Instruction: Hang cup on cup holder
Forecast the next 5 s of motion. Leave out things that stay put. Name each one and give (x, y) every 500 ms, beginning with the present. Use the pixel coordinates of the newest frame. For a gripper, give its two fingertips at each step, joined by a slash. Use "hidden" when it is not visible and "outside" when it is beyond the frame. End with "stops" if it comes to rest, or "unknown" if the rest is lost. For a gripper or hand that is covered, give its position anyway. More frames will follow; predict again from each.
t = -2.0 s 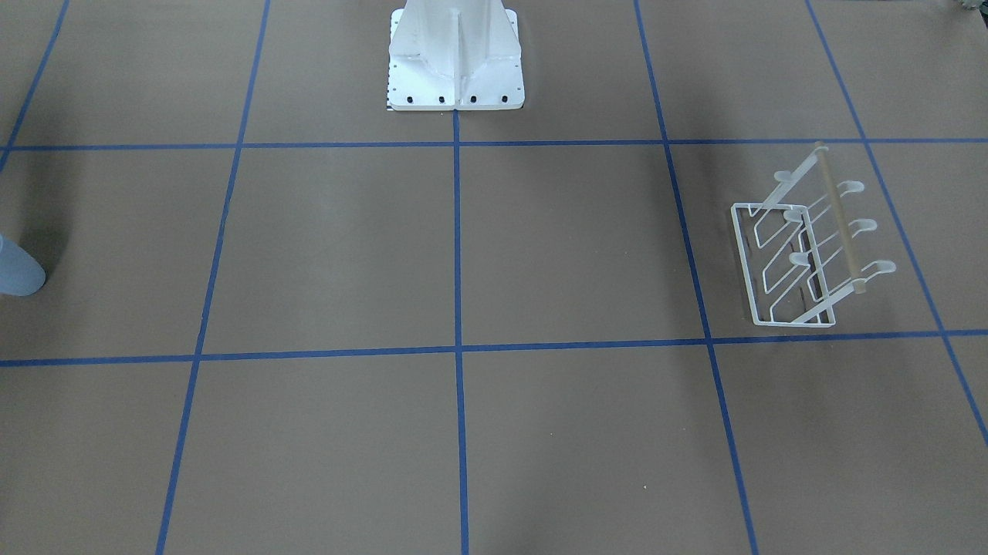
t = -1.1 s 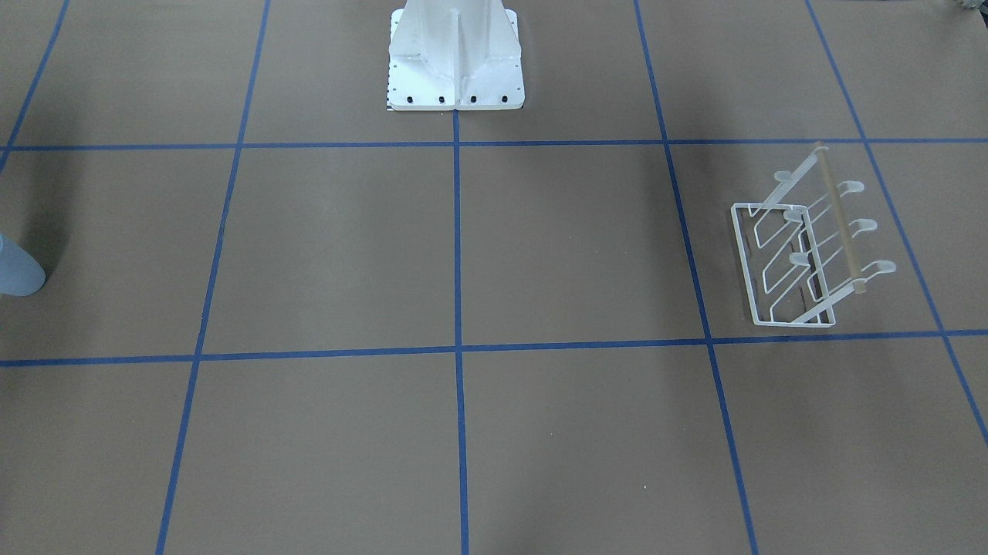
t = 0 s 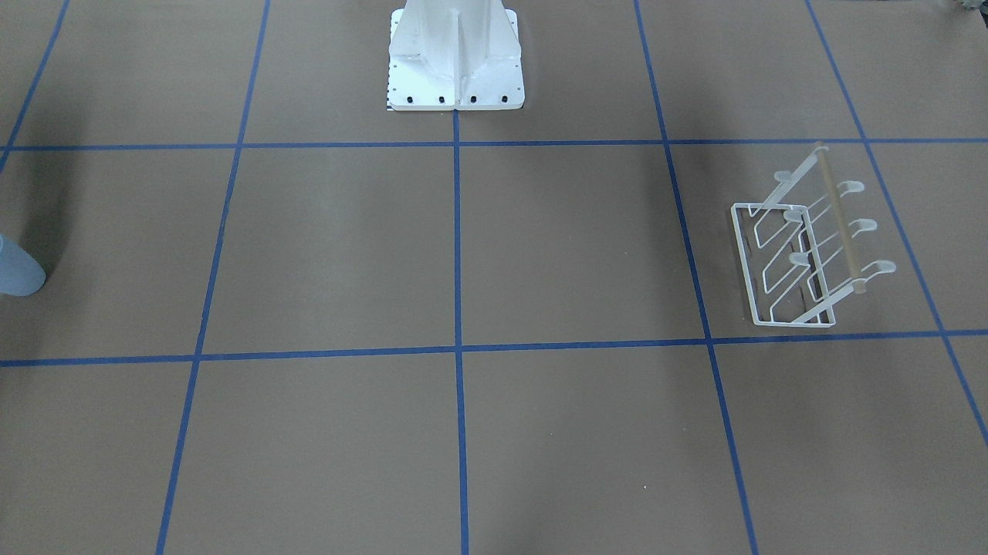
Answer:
light blue cup: (11, 265) (11, 265) (11, 265) (17, 259) (32, 231) (48, 201) (64, 170) (82, 111) (134, 69) (198, 33) (273, 12)
robot's left gripper: outside outside outside outside outside outside outside/(961, 147) (878, 148)/(838, 95) (704, 84)/(683, 21) (569, 48)/outside outside
robot's right gripper: outside outside outside outside outside outside (24, 170)/(23, 172) (44, 117)/(43, 119) (82, 75)/(82, 77) (161, 42)/(162, 45) (264, 19)/(265, 22)

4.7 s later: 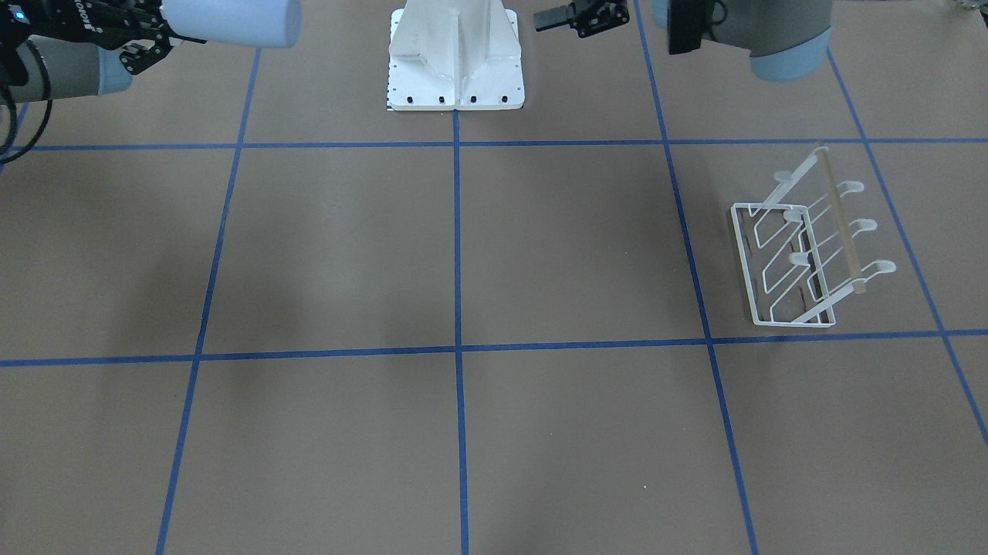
light blue cup: (229, 15) (313, 8) (370, 3) hidden hidden (432, 0) (430, 0) hidden hidden hidden (452, 11)
robot's left gripper: (524, 18)/outside outside outside (460, 0)/outside (459, 3)/outside outside outside outside outside outside (480, 16)/outside
robot's right gripper: (210, 28)/(210, 32) (308, 20)/(309, 24) (364, 16)/(365, 19) (392, 4)/(393, 7) outside outside/(403, 1) outside/(401, 3) (400, 1)/(401, 5) outside/(399, 18) outside/(360, 65) (306, 93)/(296, 150)

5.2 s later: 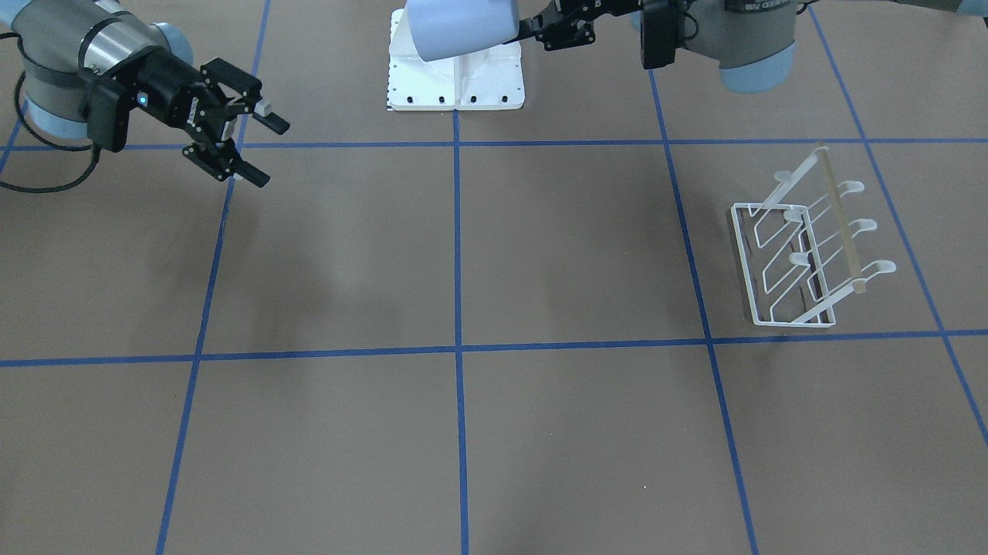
light blue cup: (462, 25) (536, 61) (610, 97) (696, 131) (767, 165) (789, 201) (812, 237) (813, 240) (810, 238) (811, 241) (810, 251)
robot's left gripper: (493, 35)/outside (551, 97)/(524, 62) (637, 114)/(597, 87) (738, 107)/(690, 90) (810, 152)/(757, 144) (832, 197)/(778, 192) (845, 221)/(792, 215) (846, 246)/(794, 239) (838, 227)/(790, 219) (838, 223)/(790, 215) (838, 240)/(791, 233)
robot's right gripper: (286, 134)/(267, 183) (175, 225)/(137, 249) (83, 271)/(25, 282) outside outside outside stops

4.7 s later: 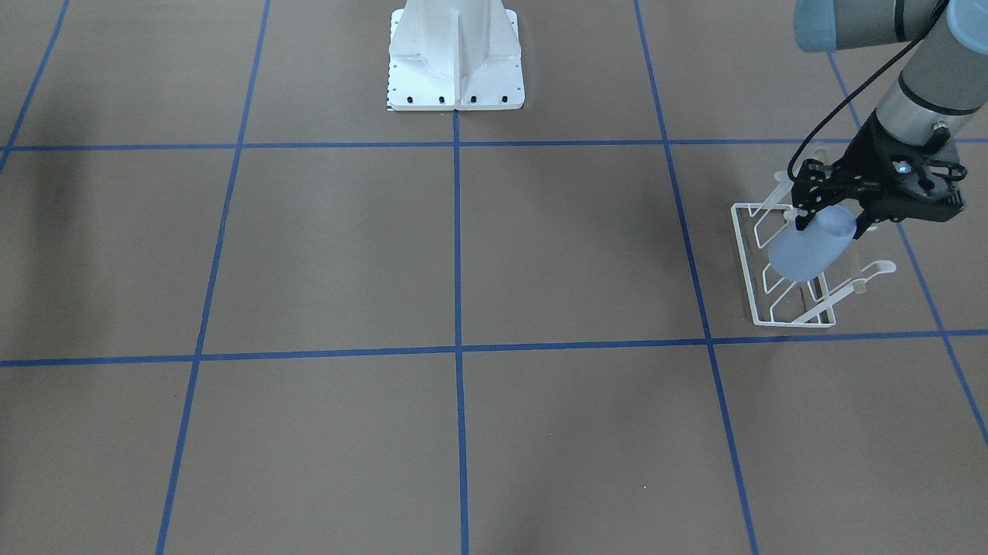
light blue cup: (812, 244) (808, 257) (803, 269) (794, 275) (784, 281) (787, 285) stops
robot's left gripper: (838, 229)/(791, 222) (836, 250)/(790, 243) (828, 252)/(783, 246) (820, 268)/(776, 261) (822, 269)/(763, 258) (868, 272)/(803, 259) outside/(936, 237) outside outside outside outside

